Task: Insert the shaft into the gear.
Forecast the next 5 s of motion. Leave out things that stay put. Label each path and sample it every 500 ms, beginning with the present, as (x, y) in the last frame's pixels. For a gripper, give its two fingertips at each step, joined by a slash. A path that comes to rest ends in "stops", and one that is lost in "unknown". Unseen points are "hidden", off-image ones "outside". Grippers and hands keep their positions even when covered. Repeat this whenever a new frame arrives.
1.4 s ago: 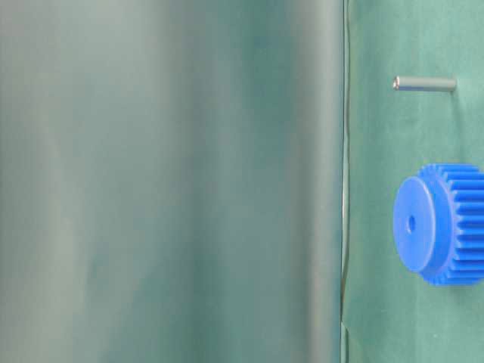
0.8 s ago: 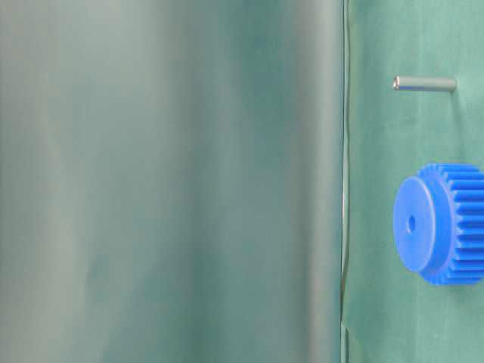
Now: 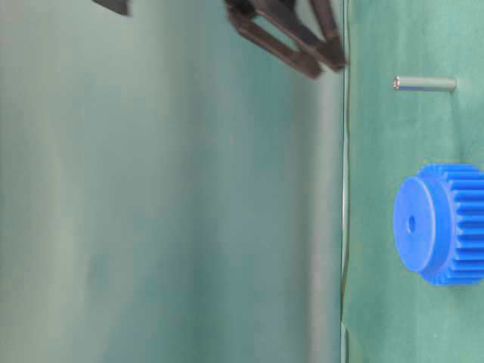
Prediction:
silver metal shaft: (425, 84) (425, 84) (425, 84) (411, 83) (324, 81) (307, 124) (307, 177) (318, 221) (372, 228) (396, 228) (398, 228)
black robot gripper: (340, 68)/(316, 76) (411, 83)/(380, 86) (402, 90)/(390, 91) (383, 91)/(375, 92) (295, 88)/(289, 90) (278, 132)/(273, 132) (278, 185)/(273, 184) (290, 231)/(285, 228) (346, 246)/(340, 242) (371, 247)/(365, 242) (381, 246)/(374, 241)

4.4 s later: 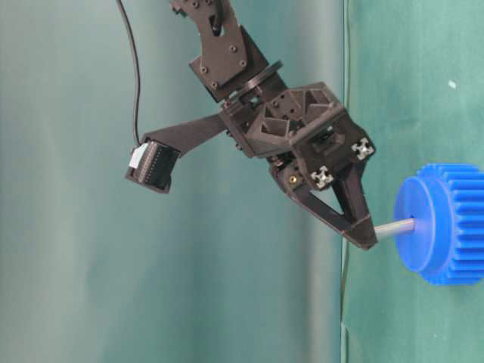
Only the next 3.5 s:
silver metal shaft: (396, 228) (398, 228) hidden hidden hidden (432, 226) stops
black robot gripper: (371, 247)/(365, 242) (374, 246)/(368, 242) (409, 242)/(402, 238) (409, 244)/(402, 240) (410, 244)/(401, 239) (420, 249)/(394, 229) (354, 216)/(333, 206) (300, 199)/(286, 192)

